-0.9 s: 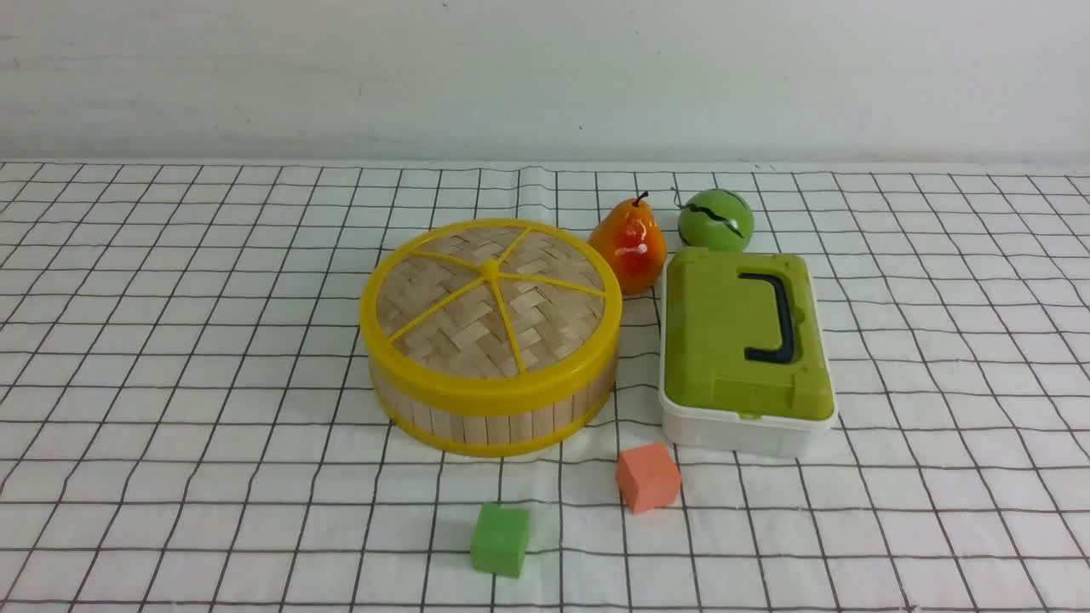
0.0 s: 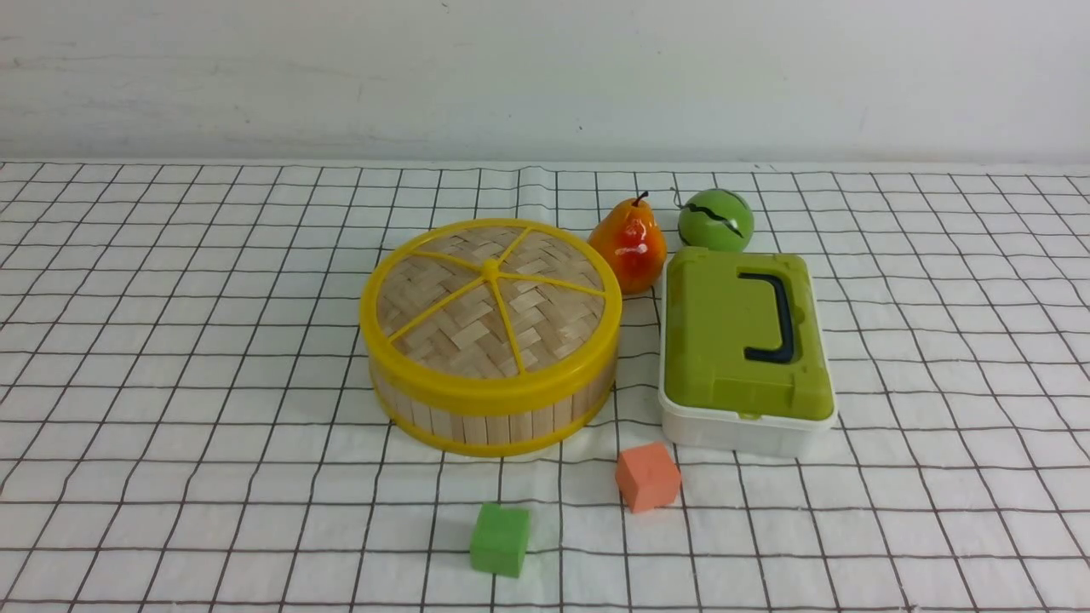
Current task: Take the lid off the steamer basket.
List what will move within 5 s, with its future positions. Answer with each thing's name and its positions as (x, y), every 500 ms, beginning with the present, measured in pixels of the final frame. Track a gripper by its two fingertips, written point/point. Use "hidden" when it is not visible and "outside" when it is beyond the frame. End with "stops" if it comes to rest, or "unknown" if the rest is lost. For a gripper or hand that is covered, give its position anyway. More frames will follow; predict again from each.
yellow-rimmed woven bamboo steamer lid: (490, 306) (490, 306) (490, 306) (490, 306) (490, 306) (490, 306) (490, 306) (490, 306) (445, 274) (331, 192) (211, 192)
robot's left gripper: outside outside outside outside outside (222, 323)/(222, 323) (452, 214)/(452, 214) (462, 235)/(505, 244) (486, 262)/(507, 267) (482, 232)/(495, 235) (177, 136)/(194, 135)

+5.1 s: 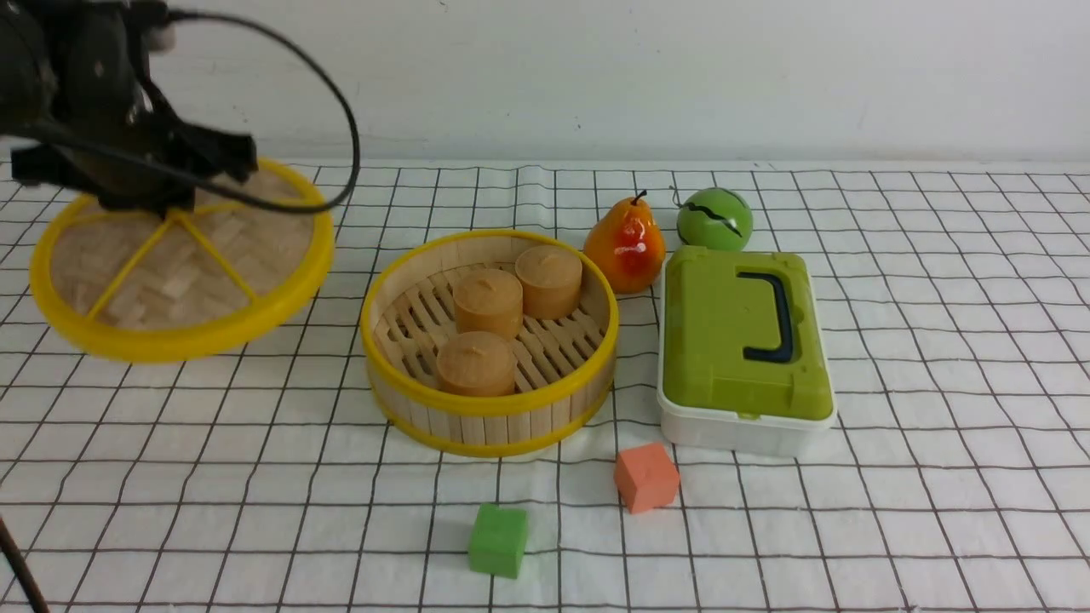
yellow-rimmed woven bamboo steamer lid: (182, 259) (233, 361) stops
robot's left gripper: (170, 198)/(187, 197) (194, 283)/(228, 281) outside outside outside outside stops

